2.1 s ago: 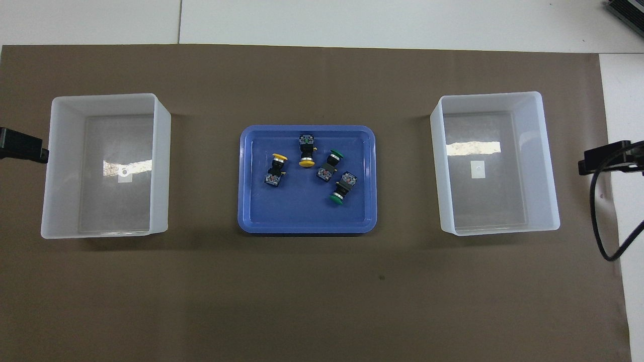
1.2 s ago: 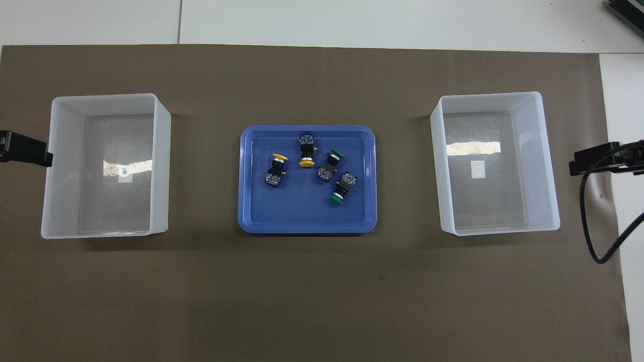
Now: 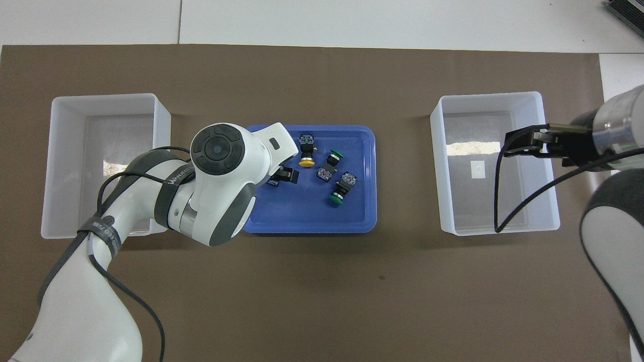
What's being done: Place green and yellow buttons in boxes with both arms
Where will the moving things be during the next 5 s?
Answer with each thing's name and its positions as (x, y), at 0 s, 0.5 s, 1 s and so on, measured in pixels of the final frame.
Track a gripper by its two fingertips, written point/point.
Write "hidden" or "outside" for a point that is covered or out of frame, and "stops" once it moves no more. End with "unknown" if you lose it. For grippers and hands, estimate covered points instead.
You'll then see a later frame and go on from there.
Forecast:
yellow push button: (276, 170) hidden hidden (202, 140) (142, 136) (113, 139) (122, 143) stops
green push button: (329, 166) (329, 166) (329, 166) (329, 166) (329, 166) (330, 166) (329, 166) (326, 163) (342, 163) (384, 140) (467, 131)
robot's left gripper: (285, 174)/(248, 166) (291, 179)/(258, 172) (280, 176)/(266, 174) (214, 150)/(197, 151) (117, 139)/(98, 139) (115, 150)/(98, 149) (131, 146)/(100, 143) (117, 137)/(73, 131) (159, 138)/(116, 130) (182, 138)/(140, 130) (185, 138)/(143, 129)
robot's right gripper: (563, 159)/(509, 151) (455, 150)/(413, 141) (386, 164)/(351, 151) (365, 166)/(331, 156) (357, 163)/(323, 160) (351, 166)/(323, 164) (351, 158)/(323, 155) (349, 158)/(322, 154) (342, 160)/(330, 158) (391, 127)/(378, 125) (487, 120)/(473, 121)

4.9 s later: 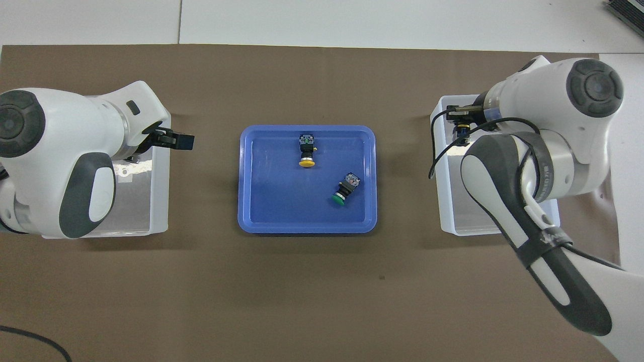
yellow push button: (307, 151) (307, 151) (307, 151) (307, 151) (307, 151) (307, 151) hidden hidden (120, 133) (105, 143) (104, 148)
green push button: (462, 130) (492, 138) (496, 149) (494, 148) hidden hidden hidden hidden (494, 148) stops
robot's left gripper: (185, 138)/(143, 129) (203, 141)/(161, 133) (273, 157)/(233, 152) (314, 147)/(278, 145) (321, 142)/(289, 141) (316, 154)/(289, 153) (308, 149)/(296, 149) (201, 130)/(186, 132) (110, 135)/(95, 137) (101, 149)/(87, 151) (113, 147)/(87, 150)
robot's right gripper: (478, 118)/(464, 118) (505, 141)/(492, 142) (509, 142)/(479, 144) (520, 136)/(482, 130) (473, 147)/(437, 130) (428, 164)/(395, 141) (417, 168)/(386, 144) (372, 183)/(346, 156) (357, 193)/(334, 167) (346, 190)/(337, 179) (356, 170)/(345, 158)

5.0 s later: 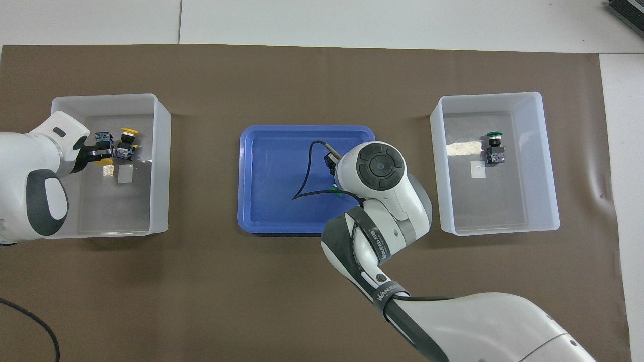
green push button: (344, 181) (397, 150) (493, 162) (487, 180) (482, 182) stops
robot's left gripper: (113, 148)/(88, 151) (116, 149)/(74, 151) (130, 171)/(83, 169) (93, 137)/(38, 136) (87, 157)/(31, 157) (73, 154)/(17, 155) (79, 157)/(23, 158) stops
robot's right gripper: (355, 170)/(344, 159) (462, 142)/(445, 137) (501, 168)/(485, 169) (496, 178)/(476, 178) (523, 154)/(483, 154) (590, 152)/(540, 150) outside/(587, 156) (623, 168)/(567, 165) (612, 170)/(556, 168) (618, 168)/(562, 168) (626, 171)/(569, 171)

